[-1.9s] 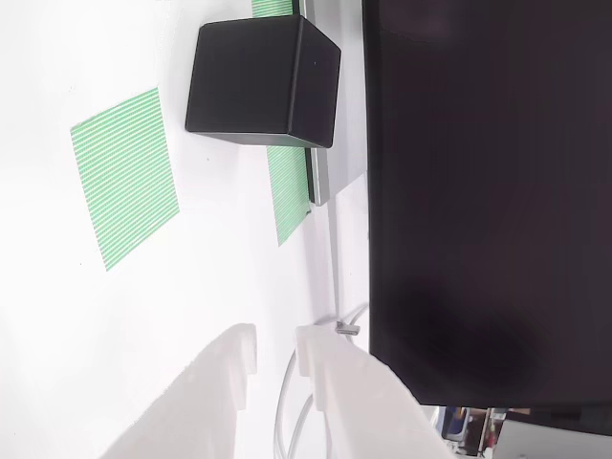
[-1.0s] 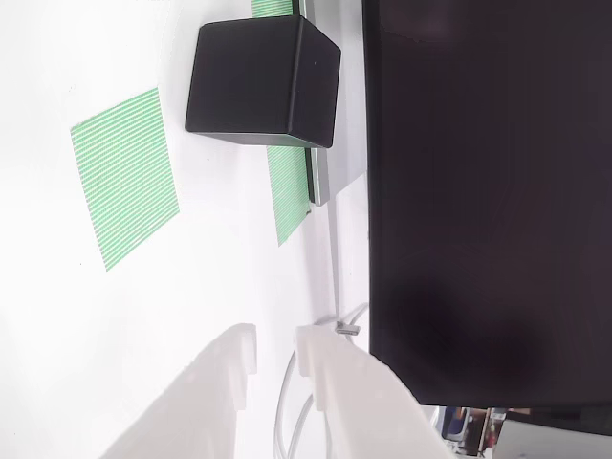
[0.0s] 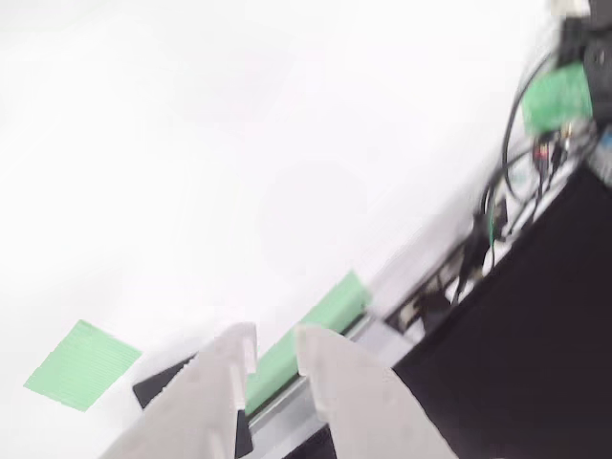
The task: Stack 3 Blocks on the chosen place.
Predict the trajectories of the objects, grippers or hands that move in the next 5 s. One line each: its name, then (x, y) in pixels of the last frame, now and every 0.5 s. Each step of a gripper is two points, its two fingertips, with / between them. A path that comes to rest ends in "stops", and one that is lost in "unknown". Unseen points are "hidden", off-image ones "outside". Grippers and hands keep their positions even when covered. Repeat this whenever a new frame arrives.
smooth black cube: hidden (338, 140) (438, 235) (424, 247) (403, 284) (398, 296) (386, 278) (374, 283) (371, 288) stops
smooth black cube: (196, 417) hidden hidden hidden hidden hidden hidden hidden hidden (76, 457) (172, 396)
white two-finger gripper: (251, 324)/(298, 326) (251, 324)/(399, 317) (251, 324)/(485, 317) (251, 323)/(506, 319) (251, 323)/(509, 319) (251, 322)/(519, 321) (251, 322)/(528, 322) (244, 322)/(511, 320) (241, 321)/(503, 319) stops

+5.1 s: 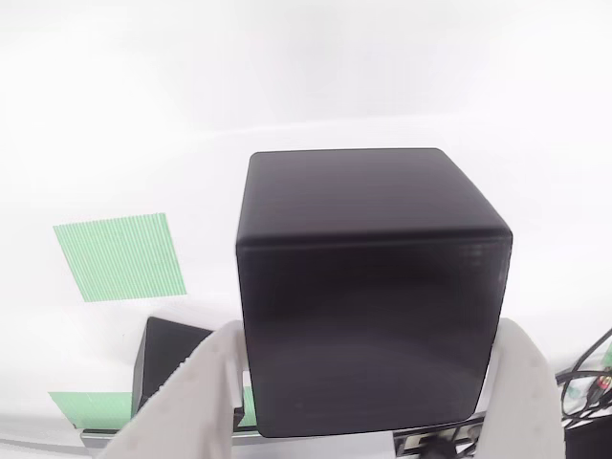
smooth black cube: (371, 289) (371, 289) (371, 289) (371, 287) (371, 283) (372, 279) (374, 276) (342, 213) (260, 63) (162, 83) (158, 102)
smooth black cube: (196, 381) (318, 369) (409, 390) (419, 402) (409, 398) (398, 399) (395, 412) (394, 366) (396, 219) (369, 231) (394, 267)
white two-finger gripper: (241, 321)/(503, 319) (241, 321)/(503, 319) (241, 322)/(503, 320) (241, 322)/(503, 320) (241, 323)/(503, 320) (241, 323)/(504, 320) (244, 323)/(511, 321) (248, 323)/(522, 322) (251, 322)/(529, 322) (251, 323)/(531, 323) (251, 323)/(541, 325)

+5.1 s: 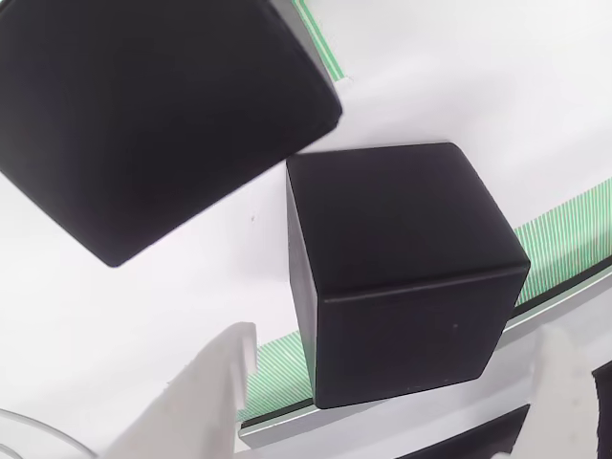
smooth black cube: (163, 103) (119, 133) (53, 86) (170, 69) (308, 11) (319, 107) (335, 139) (348, 144) (375, 136) (390, 96) hidden
smooth black cube: (402, 273) (382, 321) (370, 299) (371, 301) (371, 301) (371, 301) (371, 301) (375, 299) (395, 280) (411, 216) hidden
white two-finger gripper: (251, 323)/(543, 325) (251, 323)/(543, 325) (241, 322)/(507, 319) (241, 322)/(506, 319) (241, 322)/(506, 319) (241, 322)/(506, 319) (241, 322)/(506, 320) (243, 322)/(514, 321) (251, 323)/(551, 327) (251, 323)/(575, 332) (251, 323)/(572, 332)

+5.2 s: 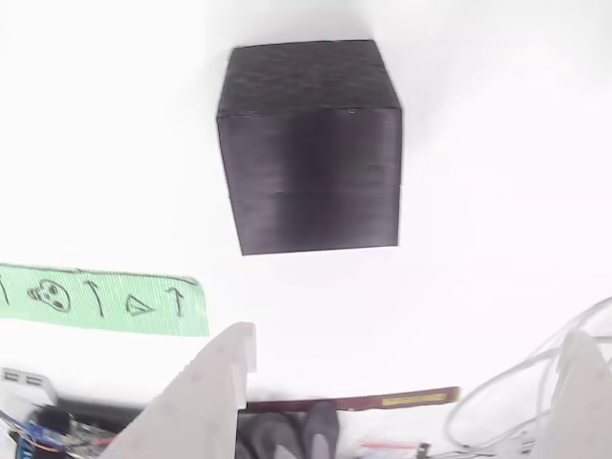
smooth black cube: hidden hidden hidden hidden hidden hidden hidden hidden (392, 17) (382, 33) (367, 60)
smooth black cube: hidden hidden hidden hidden hidden hidden hidden hidden (413, 110) (402, 129) (384, 160)
textured black cube: (311, 145) (363, 194) (388, 274) (377, 351) (377, 352) (374, 337) (374, 316) stops
white two-finger gripper: (251, 323)/(571, 332) (251, 324)/(571, 331) (251, 324)/(566, 330) (247, 323)/(543, 325) (241, 323)/(517, 320) (238, 322)/(511, 320) stops

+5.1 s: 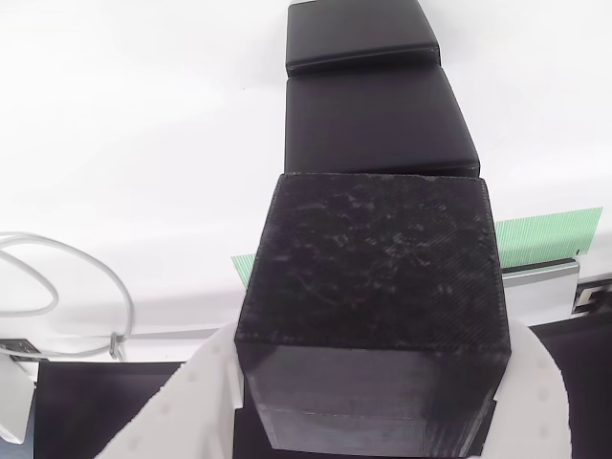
smooth black cube: (363, 65) (357, 66) (357, 38) hidden hidden hidden (75, 216) (143, 231) (157, 233) stops
smooth black cube: (381, 166) (376, 169) (377, 138) hidden (72, 24) (5, 86) (177, 224) (274, 238) (295, 242) stops
textured black cube: (374, 315) (376, 305) (380, 259) (307, 100) (174, 85) (76, 143) (331, 263) (454, 275) (481, 282) stops
white two-finger gripper: (238, 322)/(510, 319) (244, 323)/(532, 323) (250, 323)/(546, 324) (252, 323)/(387, 320) (252, 323)/(308, 325) (252, 324)/(298, 326) (252, 324)/(304, 325) (252, 324)/(299, 326) stops

